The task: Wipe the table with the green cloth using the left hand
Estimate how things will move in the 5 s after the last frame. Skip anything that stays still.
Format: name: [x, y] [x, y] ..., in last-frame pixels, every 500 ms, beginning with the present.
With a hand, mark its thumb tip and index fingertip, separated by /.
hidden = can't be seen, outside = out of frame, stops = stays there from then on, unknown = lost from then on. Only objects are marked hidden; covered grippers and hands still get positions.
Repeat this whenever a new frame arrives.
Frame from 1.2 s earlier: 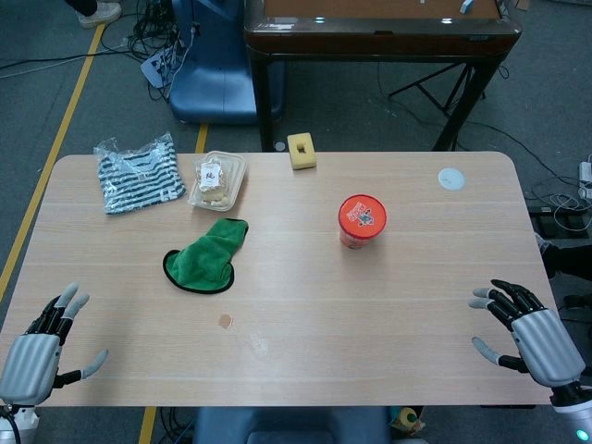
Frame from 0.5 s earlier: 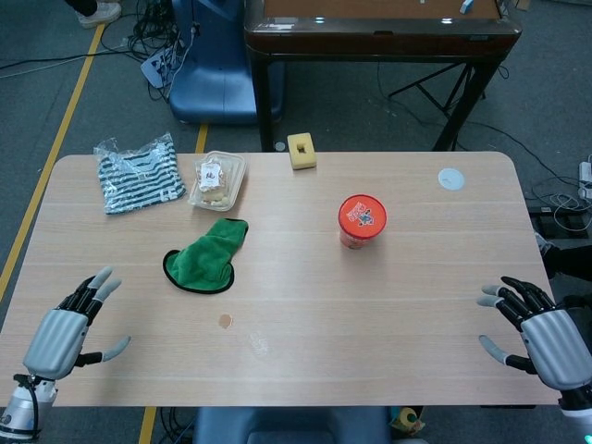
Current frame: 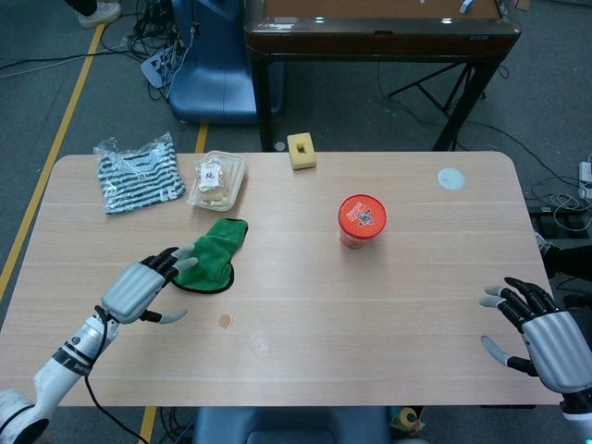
green cloth: [207, 258] [207, 258] [207, 258] [207, 259] [206, 267] [211, 293] [224, 326] [218, 327] [207, 317] [224, 338] [229, 340]
left hand: [185, 312]/[197, 261] [204, 290]/[218, 243] [202, 276]/[216, 231] [208, 275]/[220, 233] [210, 282]/[220, 250] [219, 305]/[226, 276] [233, 340]/[243, 311] [225, 337]/[236, 308] [214, 327]/[225, 298] [230, 355]/[244, 326] [235, 354]/[249, 325]

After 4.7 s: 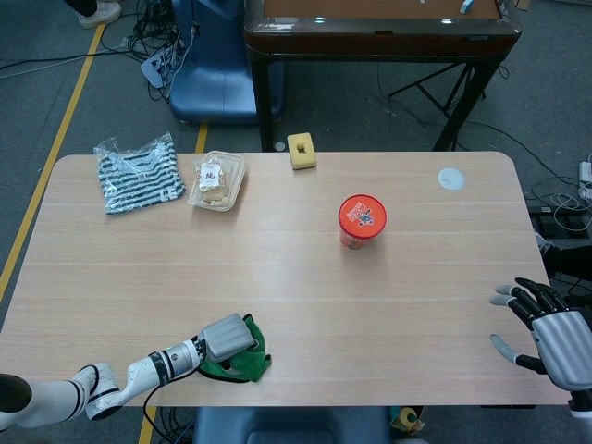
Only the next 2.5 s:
green cloth: [236, 353] [225, 332] [212, 294] [210, 261] [214, 253] [216, 253]
left hand: [240, 373]/[256, 344] [231, 342]/[244, 313] [215, 299]/[224, 269] [208, 262]/[213, 226] [198, 257]/[201, 210] [164, 278]/[159, 225]

